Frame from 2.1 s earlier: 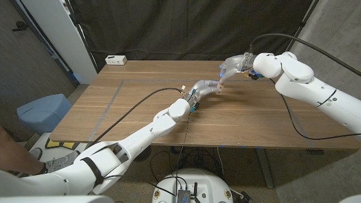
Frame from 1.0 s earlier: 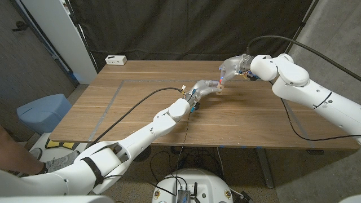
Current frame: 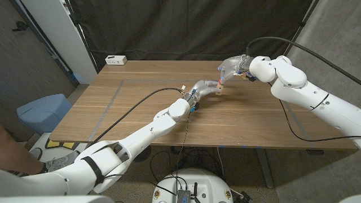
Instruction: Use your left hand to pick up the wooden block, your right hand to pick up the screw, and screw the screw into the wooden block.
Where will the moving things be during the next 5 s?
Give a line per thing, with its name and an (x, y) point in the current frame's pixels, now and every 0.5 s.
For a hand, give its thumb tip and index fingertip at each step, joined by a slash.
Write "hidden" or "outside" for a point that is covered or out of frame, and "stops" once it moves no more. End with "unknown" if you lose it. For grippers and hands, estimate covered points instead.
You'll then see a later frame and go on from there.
right hand: (221, 80)/(222, 83) (221, 80)/(221, 84) (223, 80)/(219, 84) (224, 81)/(218, 83) (225, 81)/(218, 82) (225, 80)/(217, 80) (225, 78)/(217, 77) (225, 75)/(218, 74) (225, 73)/(219, 71) (226, 69)/(220, 67) (227, 66)/(222, 63)

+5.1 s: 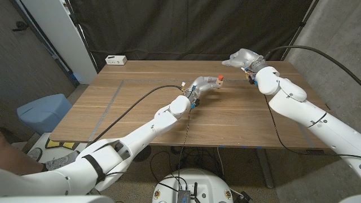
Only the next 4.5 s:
right hand: (227, 65)/(222, 63) (230, 64)/(226, 61) (231, 64)/(227, 60) (231, 64)/(228, 60) (232, 65)/(230, 60) (231, 65)/(231, 61) (230, 67)/(232, 61) (229, 68)/(232, 62) (227, 69)/(232, 63) (226, 71)/(231, 64)

